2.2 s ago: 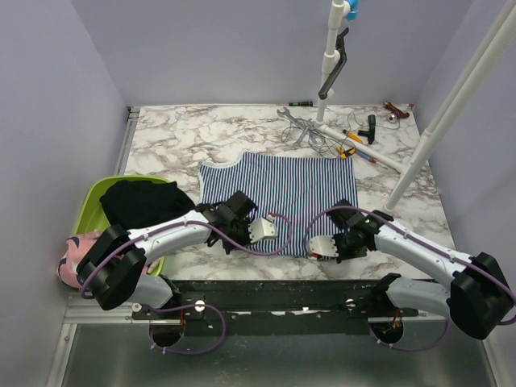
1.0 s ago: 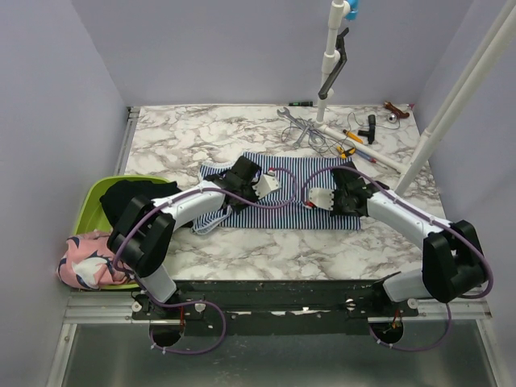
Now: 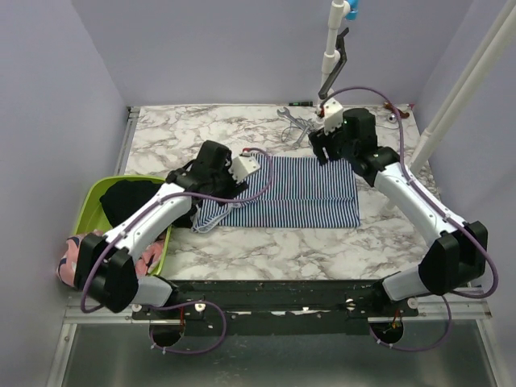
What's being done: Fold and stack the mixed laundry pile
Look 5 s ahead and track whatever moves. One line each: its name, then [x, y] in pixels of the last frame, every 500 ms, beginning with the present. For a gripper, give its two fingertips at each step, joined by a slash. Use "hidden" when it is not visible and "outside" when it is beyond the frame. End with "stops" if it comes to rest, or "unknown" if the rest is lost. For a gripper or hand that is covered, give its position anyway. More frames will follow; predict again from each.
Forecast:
blue and white striped tank top: [281, 192] [281, 192] [281, 192] [281, 192] [281, 192] [281, 192] [281, 191] [281, 204] [285, 214] stops
robot's left gripper: [221, 179]/[231, 196] [197, 225]/[204, 238] [199, 217]/[200, 219] [191, 209]/[198, 218] [180, 195]/[192, 207] [205, 204]/[211, 217] [202, 203]/[207, 214] [201, 225]/[202, 226] [200, 219]/[206, 236] [235, 155]/[247, 168] [250, 158]/[259, 172]
robot's right gripper: [314, 151]/[332, 139] [302, 197]/[315, 196] [307, 211]/[318, 211] [314, 209]/[327, 209] [326, 190]/[344, 189] [324, 222]/[330, 203] [329, 222]/[330, 217] [331, 239]/[331, 239] [331, 248]/[334, 225] [340, 188]/[351, 173] [351, 188]/[360, 176]

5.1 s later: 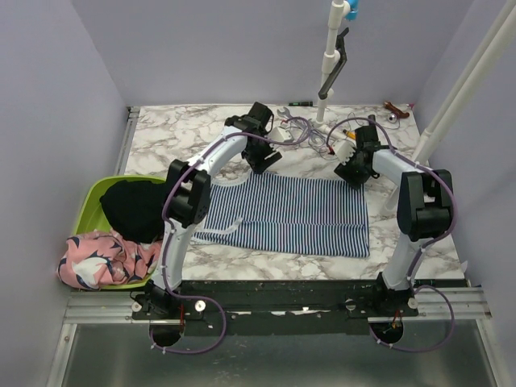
blue and white striped tank top: [285, 215] [286, 216] [287, 219] [287, 223] [288, 226] [288, 227] [288, 227] [288, 225] [289, 222] [289, 219] [279, 219]
robot's left gripper: [252, 159]/[260, 173] [250, 176]/[251, 178] [246, 179]/[246, 179] [240, 195]/[241, 195] [240, 211]/[240, 211] [240, 215]/[240, 216] [237, 219]/[239, 227] [226, 205]/[231, 214] [214, 225]/[218, 232] [219, 189]/[223, 197] [209, 151]/[214, 159]
robot's right gripper: [353, 186]/[362, 175] [357, 184]/[358, 182] [358, 194]/[358, 194] [362, 203]/[362, 203] [361, 219]/[361, 219] [363, 219]/[363, 219] [363, 223]/[366, 208] [332, 189]/[341, 177] [320, 206]/[323, 206] [319, 208]/[321, 208] [302, 218]/[305, 218]

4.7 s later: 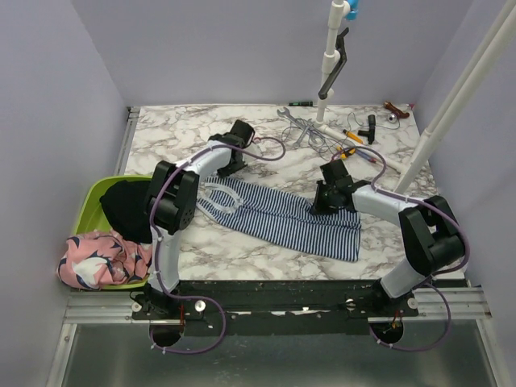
blue and white striped tank top: [281, 218] [278, 220] [278, 220] [278, 220] [278, 220] [278, 215] [281, 198] [277, 196] stops
robot's left gripper: [214, 167]/[218, 174] [203, 158]/[211, 170] [190, 203]/[199, 214] [217, 218]/[222, 233] [222, 217]/[224, 226] [221, 208]/[222, 209] [230, 166]/[230, 166] [227, 155]/[226, 166] [237, 166]/[237, 183] [276, 226]/[275, 242] [273, 255]/[268, 269]
robot's right gripper: [310, 212]/[312, 213] [312, 207]/[316, 208] [264, 179]/[277, 176] [244, 185]/[253, 181] [242, 186]/[243, 186] [254, 173]/[254, 173] [271, 154]/[271, 154] [271, 148]/[278, 150] [299, 169]/[313, 170] [318, 211]/[327, 213] [313, 234]/[318, 234]

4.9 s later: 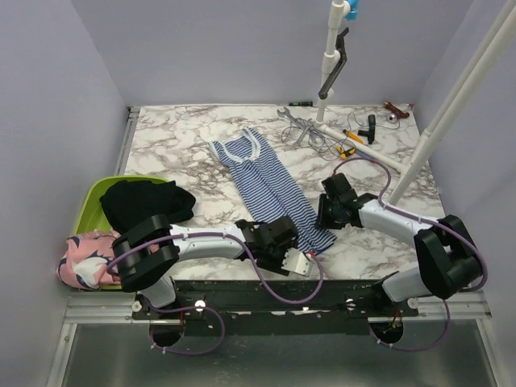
blue and white striped tank top: [275, 196] [270, 202] [270, 203] [269, 203] [269, 203] [267, 195] [264, 187] [260, 179] stops
robot's left gripper: [277, 251]/[273, 265] [267, 256]/[261, 272] [271, 268]/[265, 285] [275, 269]/[271, 282] [273, 274]/[273, 275] [269, 249]/[269, 249] [249, 209]/[249, 209] [242, 176]/[242, 177] [237, 185]/[237, 185] [236, 177]/[236, 178] [224, 172]/[235, 178]
robot's right gripper: [315, 226]/[322, 227] [312, 230]/[324, 230] [324, 242]/[327, 223] [326, 271]/[318, 253] [316, 263]/[316, 262] [307, 236]/[307, 236] [286, 188]/[286, 188] [278, 176]/[278, 176] [275, 168]/[275, 168] [275, 168]/[275, 168] [281, 173]/[283, 160]

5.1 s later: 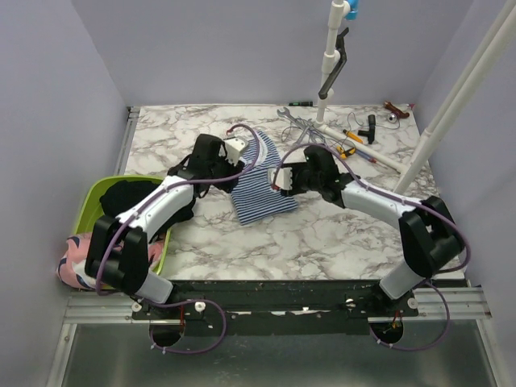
blue and white striped tank top: [259, 178] [257, 177] [257, 177] [257, 177] [258, 177] [260, 192] [265, 210] [270, 217] [271, 211] [272, 203] [275, 197]
robot's left gripper: [228, 176]/[238, 183] [244, 210]/[251, 224] [242, 211]/[249, 224] [239, 215]/[242, 231] [243, 220]/[243, 223] [243, 222]/[243, 222] [233, 251]/[233, 252] [234, 244]/[235, 244] [240, 204]/[240, 204] [239, 183]/[239, 183] [241, 174]/[241, 174]
robot's right gripper: [285, 184]/[284, 171] [293, 214]/[288, 199] [289, 213]/[286, 200] [288, 213]/[285, 200] [288, 209]/[287, 205] [289, 214]/[289, 213] [289, 245]/[289, 244] [285, 226]/[285, 226] [293, 195]/[293, 194] [292, 179]/[293, 179] [294, 175]/[294, 175]

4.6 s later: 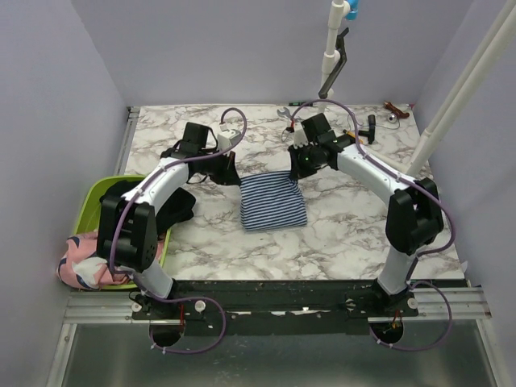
blue and white striped tank top: [272, 202] [276, 196] [279, 192] [280, 192] [282, 192] [275, 190] [272, 189] [273, 189] [274, 189] stops
robot's left gripper: [239, 181]/[240, 182] [241, 173]/[241, 173] [227, 162]/[237, 164] [243, 190]/[254, 191] [259, 196]/[260, 196] [251, 194]/[252, 194] [249, 194]/[249, 194] [248, 197]/[251, 195] [247, 201]/[254, 199] [256, 202]/[256, 201] [257, 201]/[258, 201]
robot's right gripper: [293, 177]/[293, 177] [294, 174]/[294, 174] [304, 167]/[318, 166] [298, 186]/[316, 189] [291, 188]/[305, 192] [293, 188]/[309, 191] [293, 173]/[296, 173] [295, 174]/[295, 174] [302, 175]/[306, 176] [300, 191]/[311, 194] [301, 186]/[314, 189]

